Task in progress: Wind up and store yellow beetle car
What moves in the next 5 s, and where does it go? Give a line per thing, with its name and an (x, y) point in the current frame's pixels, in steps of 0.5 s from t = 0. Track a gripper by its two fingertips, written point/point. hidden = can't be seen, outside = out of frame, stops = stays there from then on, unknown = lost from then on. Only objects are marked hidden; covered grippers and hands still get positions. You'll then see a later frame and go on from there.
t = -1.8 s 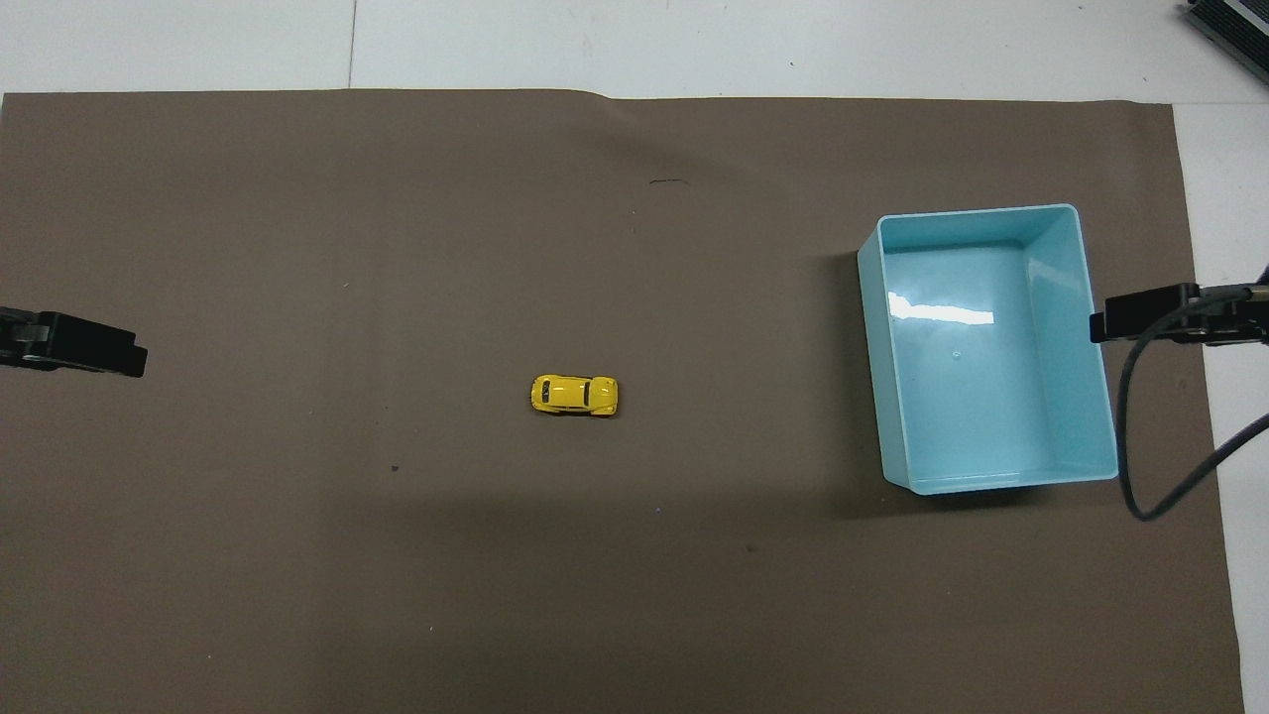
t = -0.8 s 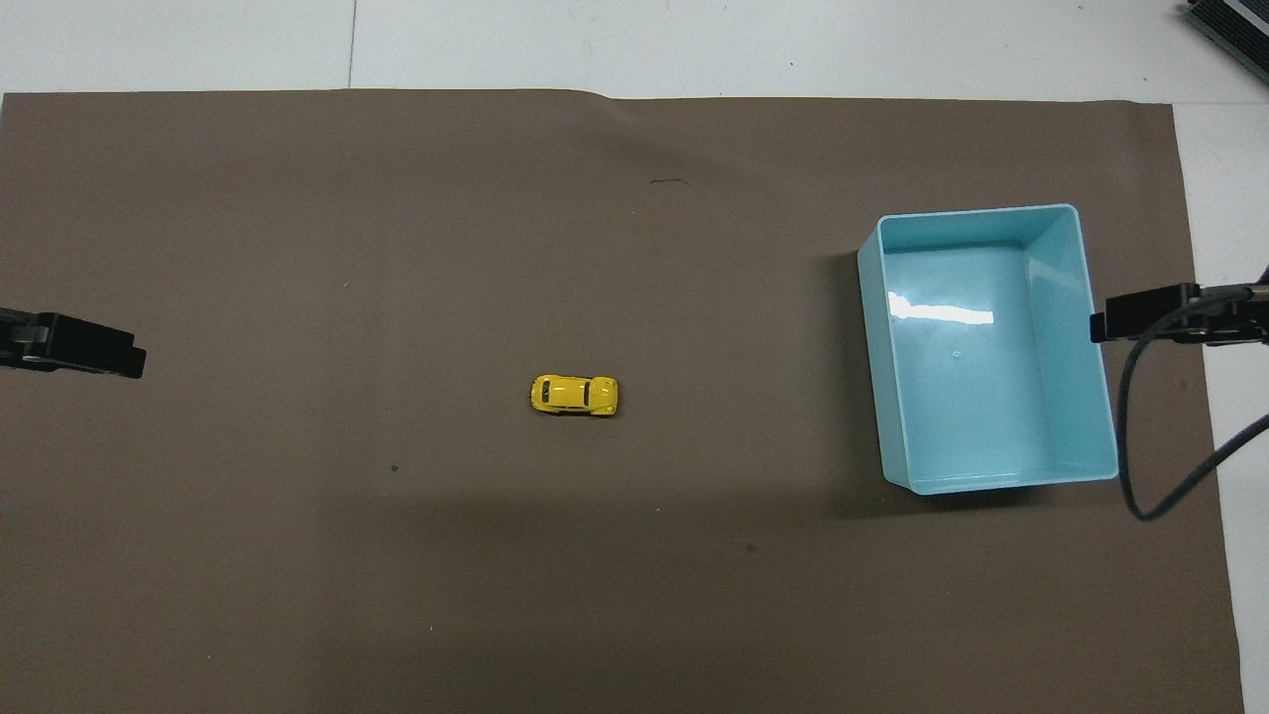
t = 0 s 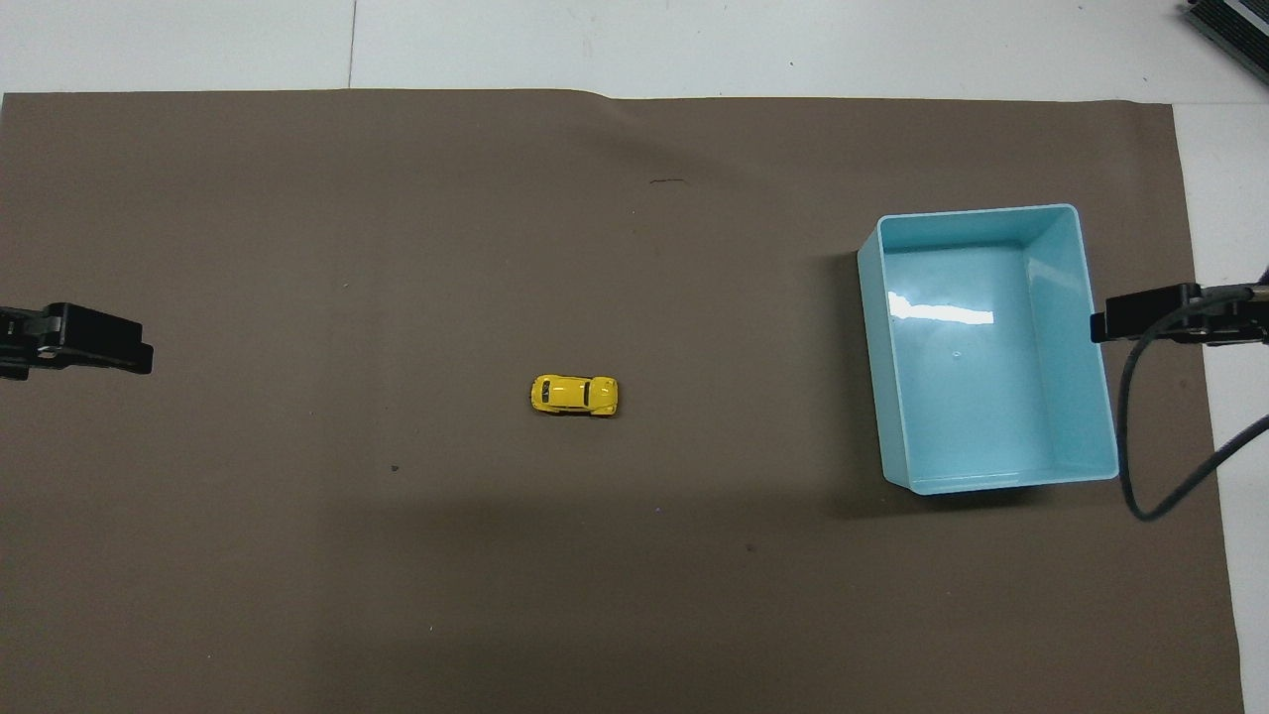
yellow toy beetle car: (575, 395) (575, 395) (575, 395) (575, 395) (575, 395) (575, 395) (575, 395) (575, 395) (569, 394) (541, 388) (496, 384)
robot's left gripper: (174, 350)/(60, 382) (276, 330)/(196, 406) (336, 308)/(296, 399) (427, 308)/(409, 394) (519, 319)/(516, 396) (559, 339)/(559, 412) (573, 353)/(573, 420) (574, 373)/(574, 401) (568, 371)/(569, 400) (511, 361)/(514, 389) (481, 357)/(485, 388)

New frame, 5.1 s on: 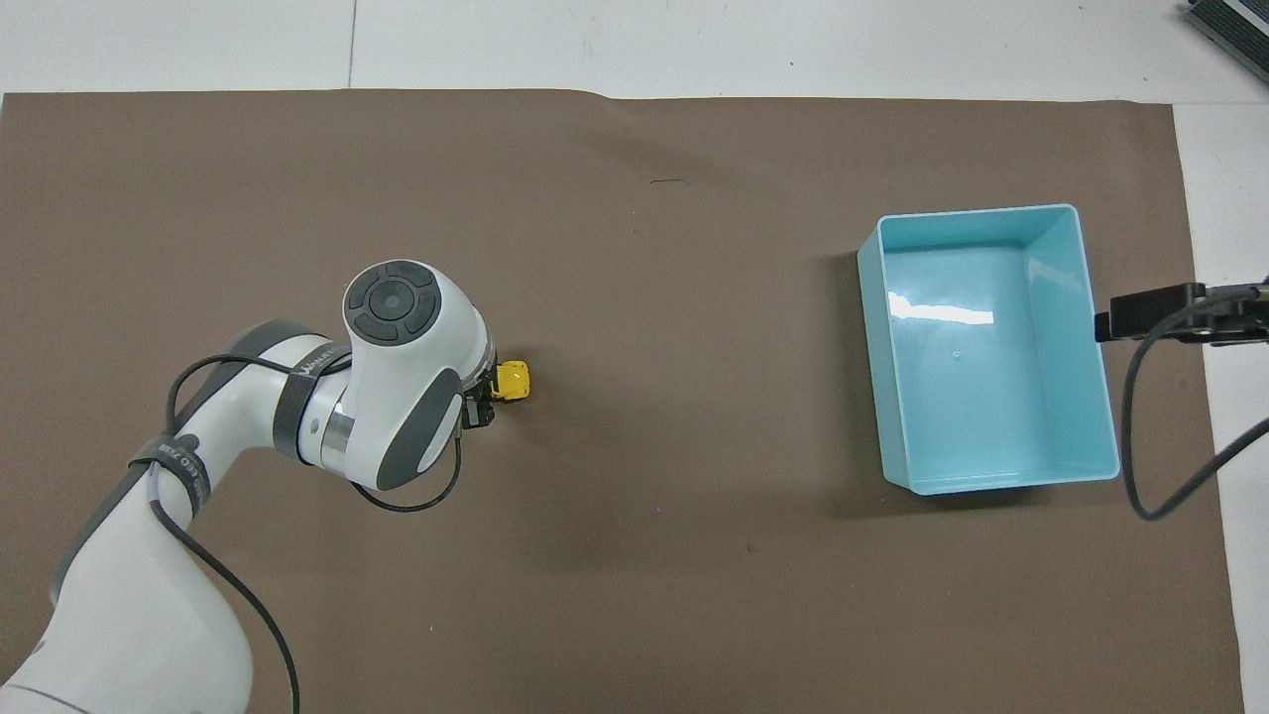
yellow toy beetle car: (486, 383) (566, 375) (742, 360) (799, 353) (823, 351) stops
robot's left gripper: (475, 350)/(480, 390) (455, 310)/(465, 382) (456, 307)/(461, 380) (432, 264)/(429, 341) (422, 252)/(399, 330) (394, 256)/(347, 327) (367, 273)/(299, 327) (328, 285)/(248, 323) (284, 292)/(198, 320) (221, 314)/(131, 332) (170, 337)/(75, 343)
robot's right gripper: (1213, 332)/(1105, 327) (1213, 332)/(1105, 327) (1213, 331)/(1104, 327) (1214, 332)/(1105, 327) (1215, 332)/(1106, 328) (1213, 341)/(1104, 338) (1200, 332)/(1093, 348) (1152, 317)/(1062, 376) (1110, 314)/(1051, 407) (1071, 309)/(1047, 421) (1029, 314)/(1027, 431)

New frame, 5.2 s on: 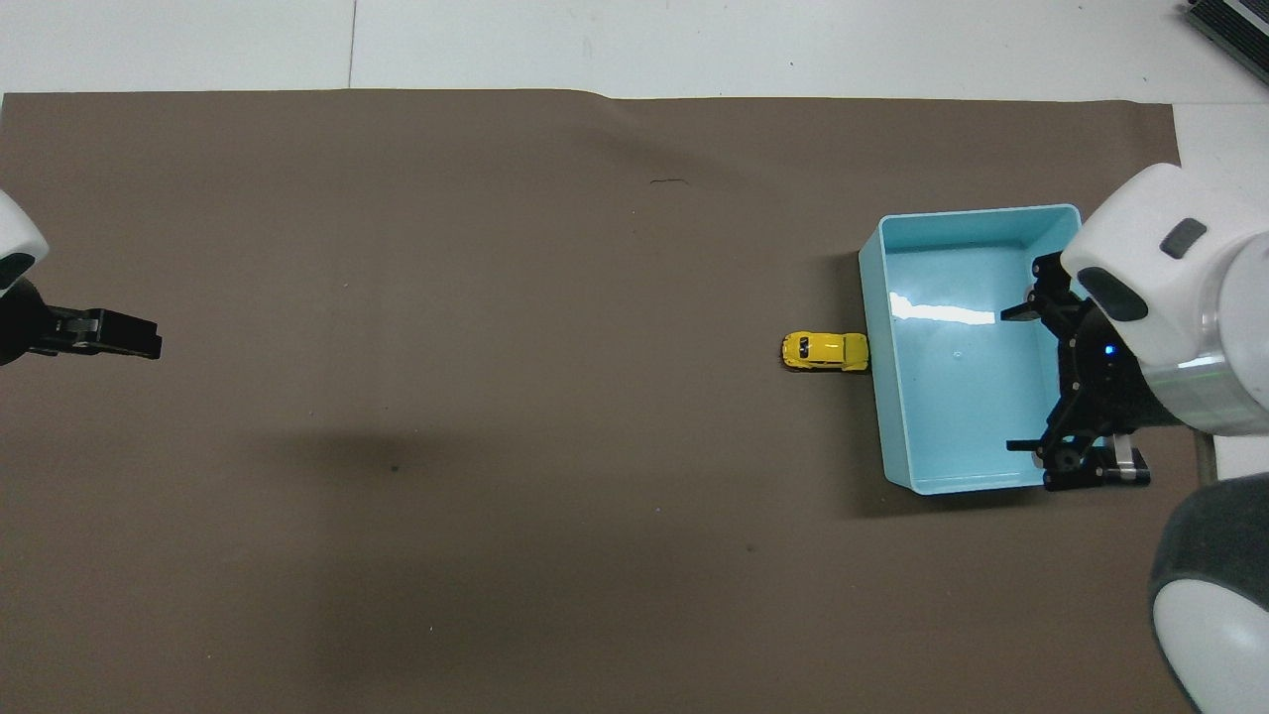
robot's left gripper: (153, 342)/(57, 342) (124, 339)/(16, 328) (132, 352)/(21, 338) (105, 340)/outside (101, 336)/outside (100, 355)/outside (77, 365)/outside (80, 365)/outside (90, 352)/outside (92, 352)/outside (78, 353)/outside
robot's right gripper: (1017, 318)/(1021, 436) (1014, 326)/(1021, 443) (1004, 326)/(1014, 440) (987, 315)/(997, 425) (951, 303)/(963, 406) (926, 294)/(939, 391) (899, 288)/(911, 377) (880, 290)/(894, 373) (869, 292)/(880, 370) (856, 292)/(867, 367) (841, 293)/(851, 365)

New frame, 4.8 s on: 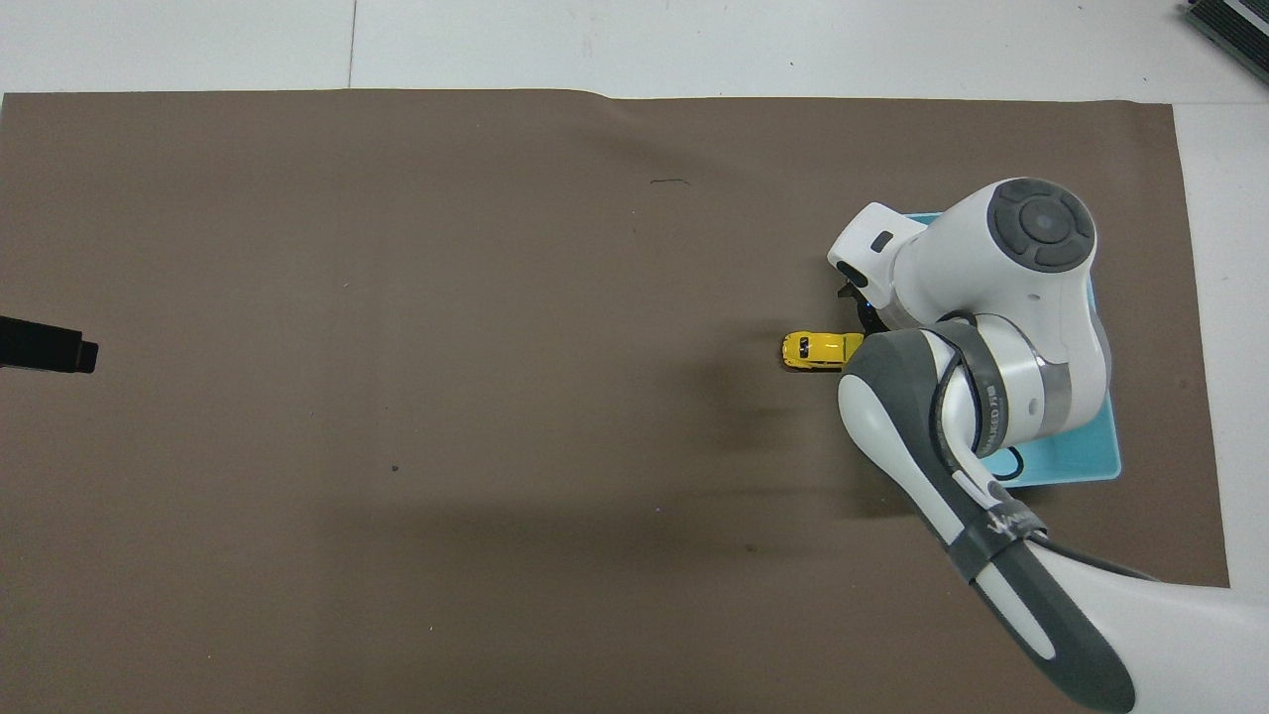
yellow toy beetle car: (825, 351) (825, 351) (825, 351) (825, 351) (825, 351) (817, 348) (809, 341) (816, 335) (838, 332) (909, 324) (962, 325)
robot's right gripper: (850, 294)/(860, 368) (829, 293)/(838, 362) (823, 300)/(832, 367) (821, 311)/(830, 377) (819, 326)/(826, 373) (808, 332)/(813, 364) (802, 323)/(807, 356) (810, 316)/(815, 351) (832, 314)/(836, 350) (890, 304)/(895, 342) (957, 304)/(965, 341)

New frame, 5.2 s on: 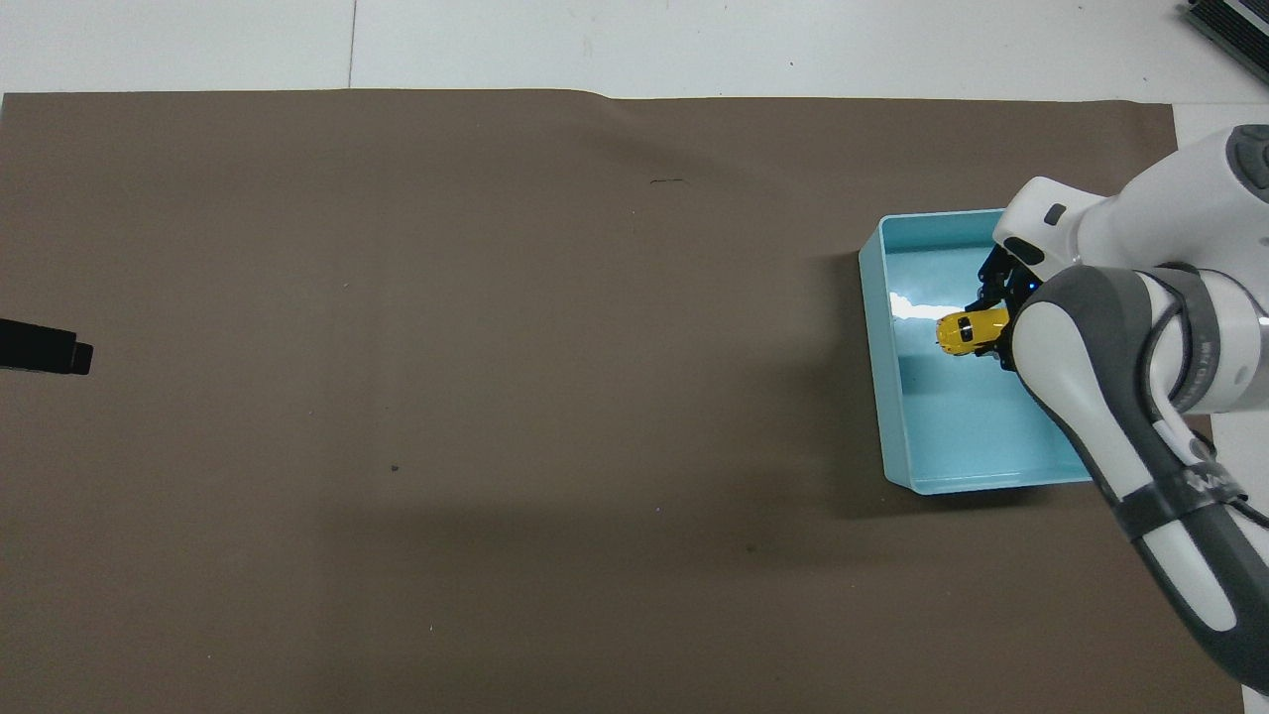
yellow toy beetle car: (983, 327) (987, 336) (981, 345) (967, 356) stops
robot's right gripper: (975, 310)/(984, 347) (982, 322)/(990, 358) (966, 335)/(973, 369) (947, 343)/(955, 376) (953, 340)/(961, 373) (954, 336)/(964, 379) (951, 324)/(966, 390) (968, 302)/(985, 371) (987, 278)/(1005, 352) (994, 266)/(1010, 342) (1011, 248)/(1026, 329)

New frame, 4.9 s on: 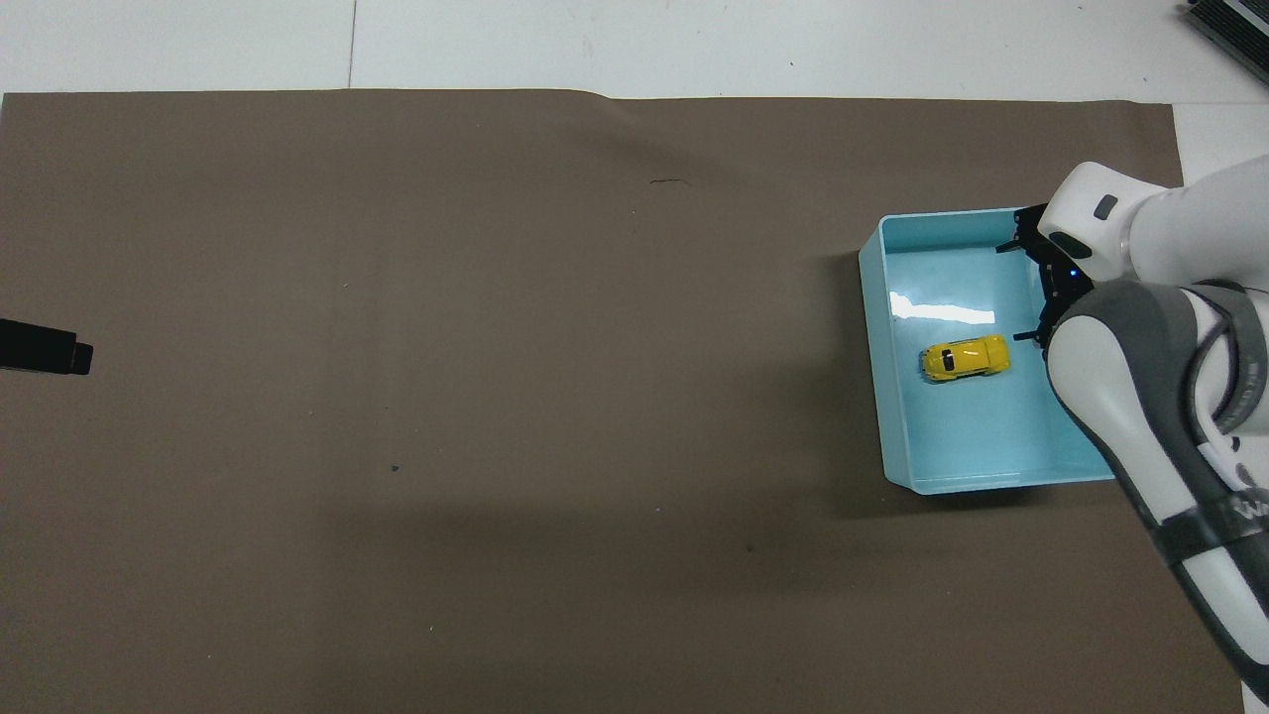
robot's right gripper: (1006, 252)/(1021, 330) (1034, 241)/(1043, 331) (1066, 257)/(1064, 352) (1099, 283)/(1073, 376) (1126, 288)/(1063, 364) (1171, 293)/(1085, 345) (1179, 313)/(1081, 332) (1182, 304)/(1082, 320) (1181, 310)/(1079, 318) (1214, 326)/(1107, 332) (1230, 322)/(1121, 328)

